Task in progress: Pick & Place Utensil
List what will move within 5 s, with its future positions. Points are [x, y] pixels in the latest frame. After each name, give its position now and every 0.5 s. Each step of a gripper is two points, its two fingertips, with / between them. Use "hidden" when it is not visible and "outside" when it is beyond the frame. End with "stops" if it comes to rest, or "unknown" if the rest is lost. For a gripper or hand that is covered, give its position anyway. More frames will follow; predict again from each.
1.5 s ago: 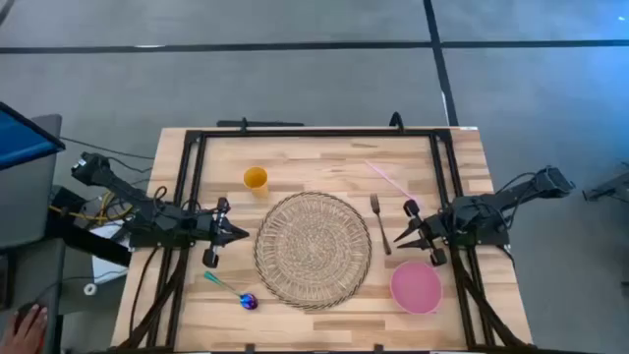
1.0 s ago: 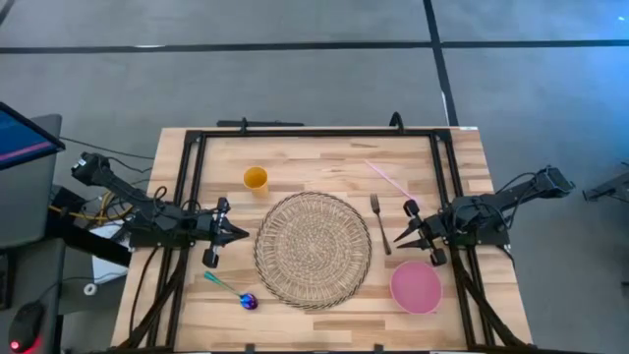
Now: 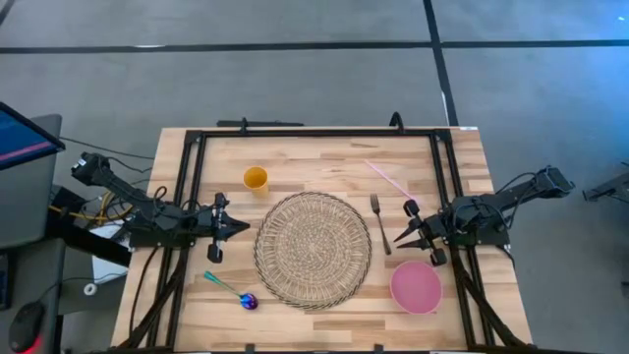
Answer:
robot's left gripper: [250, 226]/[250, 227] [250, 226]/[250, 227] [250, 226]/[250, 227] [250, 226]/[250, 227] [250, 226]/[250, 227] [248, 221]/[248, 221] [259, 212]/[260, 219] [266, 210]/[267, 221] stops
robot's right gripper: [397, 247]/[394, 243] [397, 247]/[394, 243] [397, 247]/[394, 243] [395, 245]/[393, 240] [395, 239]/[393, 234] [397, 225]/[396, 219] [378, 241]/[374, 229] [386, 276]/[389, 265] [394, 296]/[399, 287] [390, 293]/[396, 284] [395, 290]/[396, 290]

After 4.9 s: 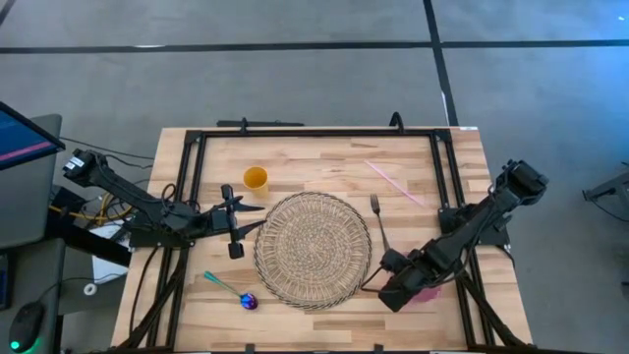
pink bowl: [416, 281] [375, 267] [335, 253] [321, 253] stops
robot's right gripper: [392, 289]/[395, 286] [383, 293]/[383, 293] [335, 280]/[335, 280] [334, 277]/[334, 277] [335, 280]/[334, 276] [332, 274]/[330, 268] [346, 258]/[344, 252] [365, 234]/[365, 228] [380, 223]/[383, 219] stops

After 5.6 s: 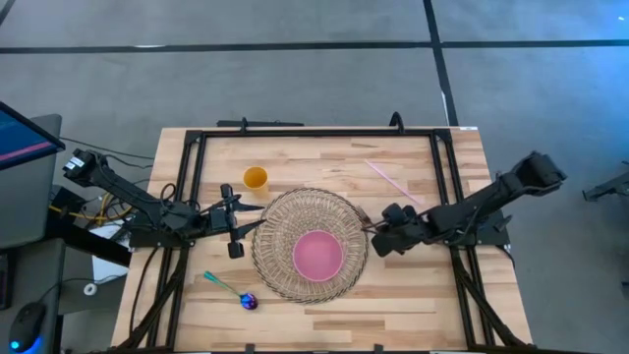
dark metal fork: [379, 230] [352, 240] [337, 261] [333, 262] stops
robot's left gripper: [265, 209]/[267, 220] [265, 209]/[267, 220] [265, 209]/[267, 220] [265, 209]/[267, 220] [266, 209]/[267, 220] [266, 209]/[267, 220] [267, 211]/[268, 222] [287, 244]/[285, 253] [252, 266]/[251, 276] [230, 281]/[228, 289] [229, 283]/[227, 290]
robot's right gripper: [376, 229]/[376, 228] [349, 240]/[349, 240] [334, 261]/[334, 260] [330, 261]/[330, 261] [329, 260]/[329, 258] [326, 259]/[327, 257] [322, 251]/[323, 248] [342, 231]/[342, 227] [345, 228]/[345, 225] [341, 221]/[341, 218] [340, 220]/[340, 216]

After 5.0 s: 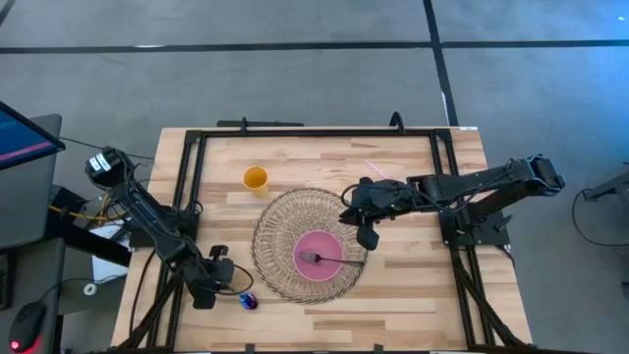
iridescent spoon: [232, 290] [237, 281] [256, 272] [275, 262] [294, 257] [302, 254] stops
robot's left gripper: [229, 283]/[227, 290] [235, 280]/[234, 282] [243, 290]/[243, 291] [268, 272]/[268, 273] [291, 257]/[291, 258] [301, 255]/[302, 255] [300, 256]/[302, 256] [300, 255]/[303, 256] [303, 243]/[304, 244] [284, 198]/[285, 201] [270, 187]/[272, 193]
robot's right gripper: [340, 220]/[340, 216] [340, 220]/[340, 216] [340, 220]/[340, 216] [340, 219]/[340, 216] [339, 220]/[339, 217] [335, 226]/[335, 223] [332, 242]/[332, 238] [328, 252]/[328, 249] [335, 240]/[335, 237] [346, 213]/[346, 210] [343, 212]/[344, 209]

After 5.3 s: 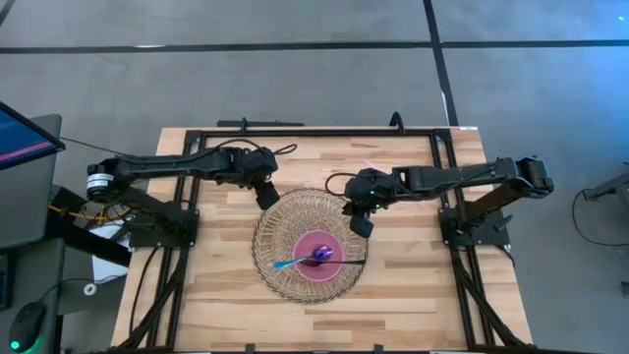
robot's left gripper: [266, 176]/[272, 187] [256, 183]/[262, 192] [261, 187]/[261, 188] [271, 200]/[271, 200] [273, 219]/[273, 220] [274, 220]/[275, 223] [275, 213]/[276, 221] [274, 200]/[276, 208] stops
robot's right gripper: [343, 212]/[343, 209] [343, 213]/[343, 209] [343, 213]/[343, 209] [343, 212]/[343, 209] [343, 212]/[343, 209] [343, 213]/[343, 209] [341, 211]/[342, 208] [351, 197]/[354, 190] [391, 191]/[400, 183] [401, 194]/[411, 189] [402, 196]/[406, 194]

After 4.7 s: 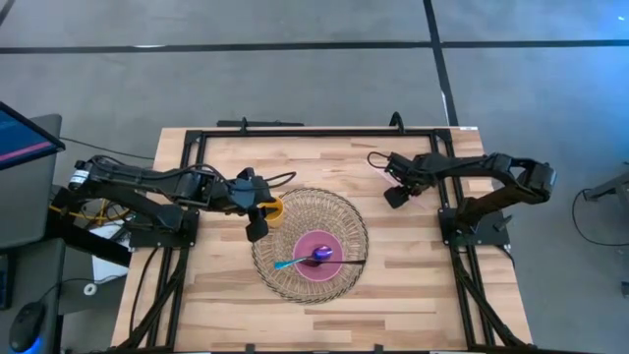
pink straw: [395, 185] [394, 183] [378, 182] [348, 189] [318, 196] [293, 201] [288, 200] [284, 197] [270, 197] [272, 201] [284, 199]
robot's left gripper: [276, 202]/[277, 209] [276, 202]/[277, 209] [276, 201]/[278, 209] [277, 207]/[278, 215] [303, 202]/[303, 211] [305, 204]/[305, 212] [305, 209]/[305, 209] [297, 212]/[297, 212] [275, 197]/[275, 198] [275, 199]/[276, 202] [278, 189]/[281, 200]
robot's right gripper: [401, 197]/[410, 192] [401, 196]/[402, 195] [371, 188]/[371, 187] [351, 202]/[351, 202] [319, 210]/[319, 210] [297, 213]/[297, 212] [298, 215]/[298, 210] [301, 220]/[302, 209] stops

